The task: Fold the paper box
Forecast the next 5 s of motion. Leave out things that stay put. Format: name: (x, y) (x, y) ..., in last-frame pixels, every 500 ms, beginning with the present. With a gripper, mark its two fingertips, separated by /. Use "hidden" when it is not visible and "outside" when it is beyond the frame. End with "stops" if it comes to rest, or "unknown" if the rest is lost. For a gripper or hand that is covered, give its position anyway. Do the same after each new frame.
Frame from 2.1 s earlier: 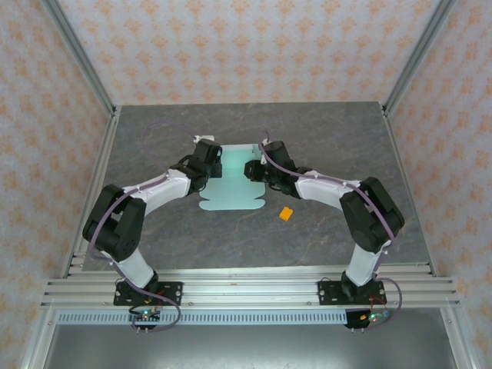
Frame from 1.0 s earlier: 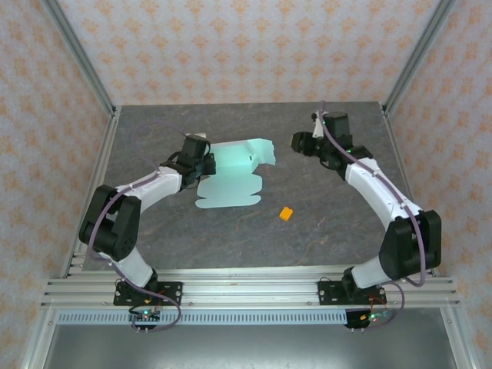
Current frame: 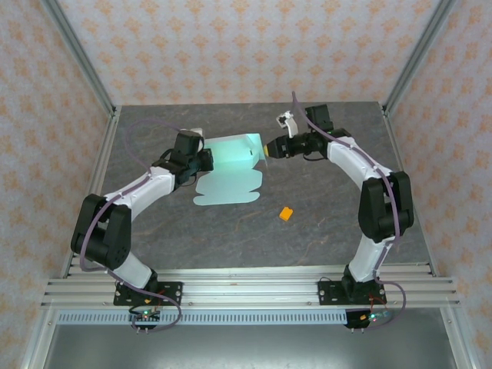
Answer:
robot's right gripper: (264, 151)/(270, 148) (258, 156)/(264, 153) (255, 158)/(260, 155) (251, 156)/(257, 152) (249, 156)/(257, 150) (249, 156)/(257, 150) (249, 151)/(256, 148) (254, 148)/(257, 147) (256, 146)/(258, 146) (258, 147)/(261, 146) (256, 154)/(262, 153)

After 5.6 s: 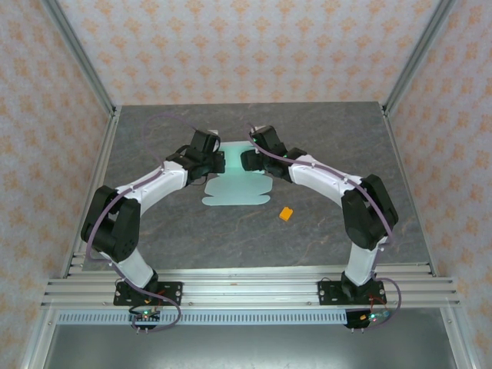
robot's right gripper: (247, 158)/(263, 154) (243, 161)/(267, 153) (268, 156)/(292, 150) (275, 169)/(285, 167) (265, 167)/(273, 165) (260, 163)/(266, 161) (258, 160)/(264, 158) (261, 152)/(266, 151) (264, 152)/(267, 151) (267, 151)/(268, 151) (268, 151)/(271, 150)

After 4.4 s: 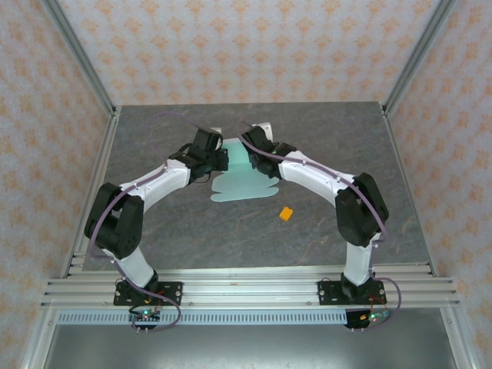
robot's right gripper: (266, 151)/(268, 151) (269, 150)/(271, 150) (264, 155)/(272, 153) (261, 160)/(275, 157) (255, 161)/(272, 158) (263, 165)/(274, 163) (266, 165)/(269, 165) (268, 163)/(271, 163) (261, 165)/(275, 164) (256, 166)/(271, 164) (254, 168)/(273, 164)

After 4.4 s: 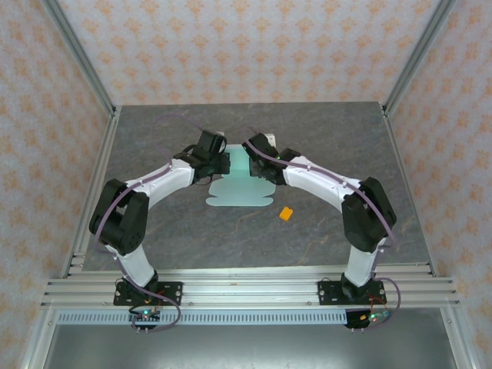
robot's right gripper: (257, 165)/(271, 164) (255, 168)/(273, 164) (260, 169)/(281, 164) (275, 169)/(288, 166) (267, 168)/(274, 167) (261, 168)/(267, 166) (255, 163)/(263, 161) (259, 159)/(263, 157) (263, 156)/(268, 155) (263, 157)/(270, 156) (262, 161)/(267, 160)

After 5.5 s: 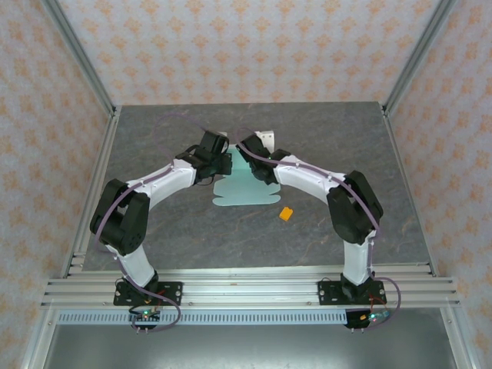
mint green paper box: (245, 174) (245, 175) (244, 176) (243, 177) (242, 178) (244, 177) (245, 176) (244, 177) (242, 178) (242, 178) (237, 184)
robot's right gripper: (268, 158)/(272, 158) (270, 156)/(274, 156) (265, 161)/(274, 161) (262, 165)/(273, 164) (263, 168)/(268, 168) (266, 167)/(268, 166) (267, 163)/(269, 163) (266, 167)/(274, 166) (263, 171)/(275, 170) (257, 168)/(274, 167) (272, 149)/(290, 149)

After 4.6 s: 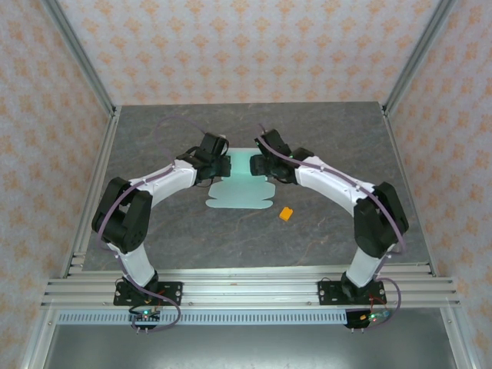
mint green paper box: (241, 178) (236, 185) (231, 192) (228, 191) (226, 178) (226, 170) (228, 169) (230, 169) (235, 168) (238, 169) (241, 170)
robot's left gripper: (222, 164)/(224, 165) (216, 171)/(218, 171) (210, 189)/(211, 191) (216, 186)/(217, 187) (208, 156)/(210, 156) (210, 160)/(212, 160) (212, 158)/(214, 158) (213, 158)/(215, 158) stops
robot's right gripper: (257, 165)/(274, 164) (275, 151)/(292, 151) (276, 171)/(292, 170) (268, 189)/(283, 188) (264, 176)/(276, 175) (258, 173)/(264, 172) (257, 167)/(262, 166) (255, 168)/(262, 167) (257, 161)/(264, 161) (262, 157)/(265, 157) (262, 153)/(264, 153)

